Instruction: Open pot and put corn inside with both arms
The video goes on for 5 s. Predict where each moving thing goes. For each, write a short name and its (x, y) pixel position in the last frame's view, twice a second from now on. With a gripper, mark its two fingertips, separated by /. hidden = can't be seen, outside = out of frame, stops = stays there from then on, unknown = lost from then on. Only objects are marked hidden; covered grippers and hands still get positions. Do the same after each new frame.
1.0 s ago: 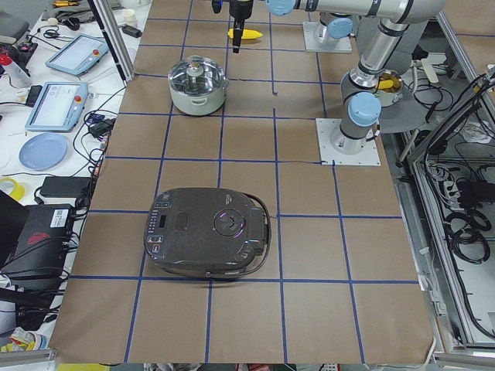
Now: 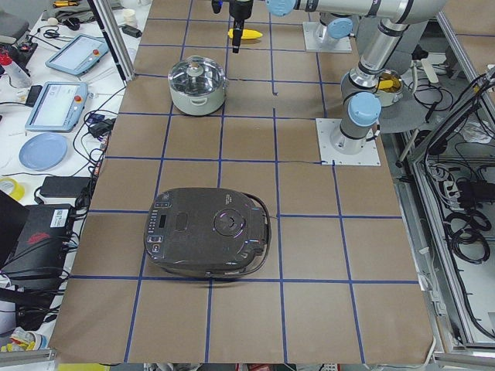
glass pot lid: (196, 74) (196, 74) (196, 74) (196, 74) (196, 74) (196, 74) (194, 72) (192, 70) (191, 72) (194, 98) (198, 124)
left gripper: (236, 53)/(236, 49) (231, 54)/(232, 50) (218, 55)/(218, 50) (204, 55)/(205, 50) (194, 62)/(194, 56) (185, 71)/(186, 65) (185, 70)/(185, 64) (184, 67)/(185, 62) (185, 68)/(185, 64) (189, 95)/(189, 90) (193, 121)/(193, 116)
right gripper: outside outside outside outside outside (244, 36)/(244, 31) (243, 33)/(243, 28) (241, 29)/(241, 25) (239, 27)/(239, 23) (225, 39)/(225, 35) (211, 52)/(211, 47)

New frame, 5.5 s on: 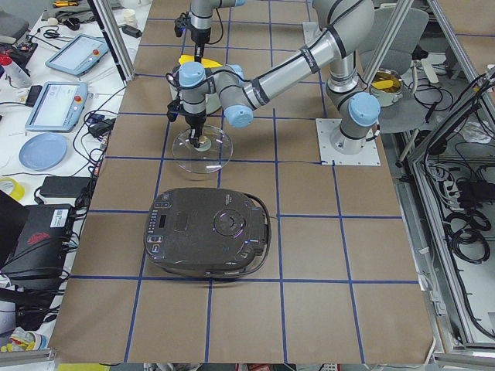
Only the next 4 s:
glass pot lid: (202, 149) (206, 153) (210, 158) stops
yellow corn cob: (199, 62) (198, 76) (197, 89) stops
left gripper: (196, 147)/(196, 141) (200, 152)/(201, 146) (204, 156)/(205, 150) (212, 125)/(213, 119) (220, 94)/(220, 88) (228, 68)/(228, 62) (237, 45)/(237, 40) (235, 44)/(236, 38) (231, 47)/(232, 42)
right gripper: (197, 63)/(198, 59) (196, 76)/(196, 71) (194, 89)/(195, 83) outside outside outside outside outside outside

